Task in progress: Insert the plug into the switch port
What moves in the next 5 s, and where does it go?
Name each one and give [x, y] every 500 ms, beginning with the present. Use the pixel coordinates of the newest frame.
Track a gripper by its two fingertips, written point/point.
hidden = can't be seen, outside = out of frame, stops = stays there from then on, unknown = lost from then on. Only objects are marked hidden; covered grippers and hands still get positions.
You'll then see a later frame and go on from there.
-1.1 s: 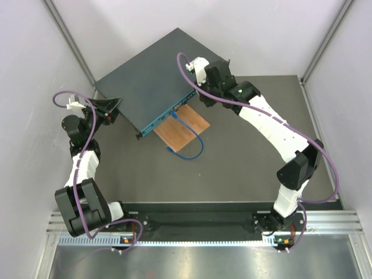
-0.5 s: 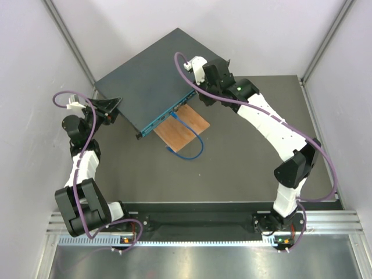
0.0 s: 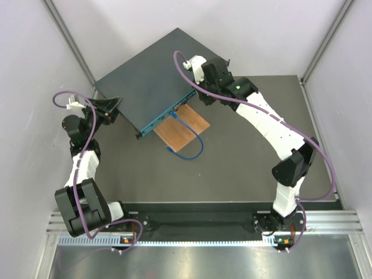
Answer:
robot's right gripper: [200, 97]/[202, 96] [200, 97]/[201, 96] [193, 94]/[201, 88] [187, 103]/[201, 87] [209, 111]/[219, 100] [209, 100]/[209, 99] [205, 96]/[205, 96] [210, 101]/[210, 101] [207, 102]/[207, 102] [202, 96]/[202, 96] [199, 94]/[199, 94]

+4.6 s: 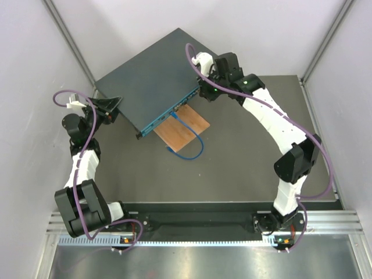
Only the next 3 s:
robot's left gripper: [122, 104]/[122, 97] [122, 104]/[122, 97] [122, 104]/[122, 98] [122, 104]/[122, 97] [120, 111]/[122, 100] [98, 130]/[104, 116] [87, 148]/[104, 140]
robot's right gripper: [200, 95]/[200, 95] [198, 94]/[199, 94] [198, 94]/[198, 94] [198, 95]/[198, 95] [206, 98]/[217, 90] [235, 108]/[253, 99] [260, 125]/[279, 120]

